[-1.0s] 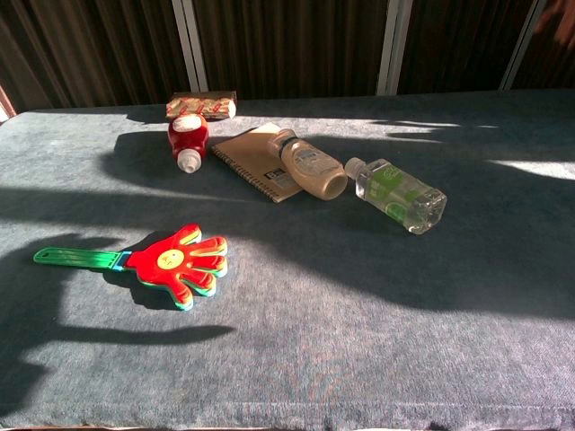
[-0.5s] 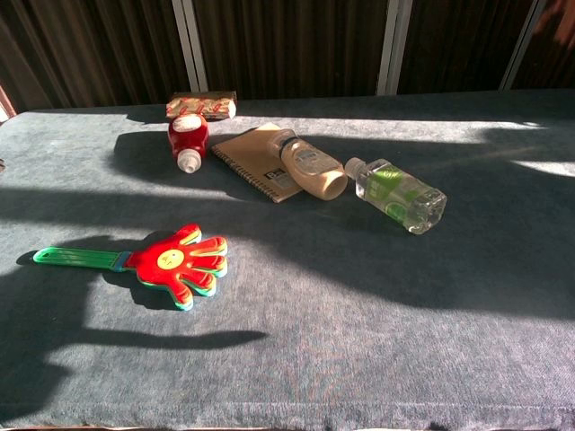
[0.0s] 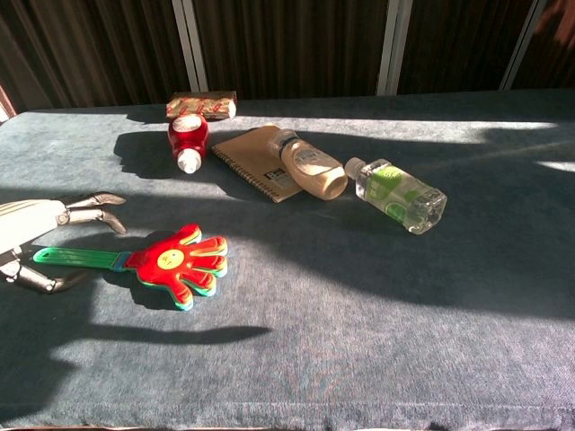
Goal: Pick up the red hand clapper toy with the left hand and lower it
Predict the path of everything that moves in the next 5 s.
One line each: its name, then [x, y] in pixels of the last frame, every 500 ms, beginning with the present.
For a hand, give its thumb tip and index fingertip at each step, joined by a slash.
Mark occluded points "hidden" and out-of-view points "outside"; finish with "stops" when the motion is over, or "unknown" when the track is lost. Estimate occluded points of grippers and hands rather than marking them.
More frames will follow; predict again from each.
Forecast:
red hand clapper toy: [158, 264] [158, 264] [157, 265] [158, 263] [164, 237] [137, 152] [106, 104] [145, 169] [3, 15] hidden [180, 164]
white and black robot hand: [86, 275]/[125, 233] [100, 272]/[130, 239] [110, 277]/[131, 250] [117, 273]/[134, 251] [119, 250]/[136, 227] [98, 185]/[113, 172] [75, 147]/[90, 140] [98, 192]/[112, 171] [13, 87]/[8, 41] [21, 91]/[20, 62] [137, 191]/[147, 170]

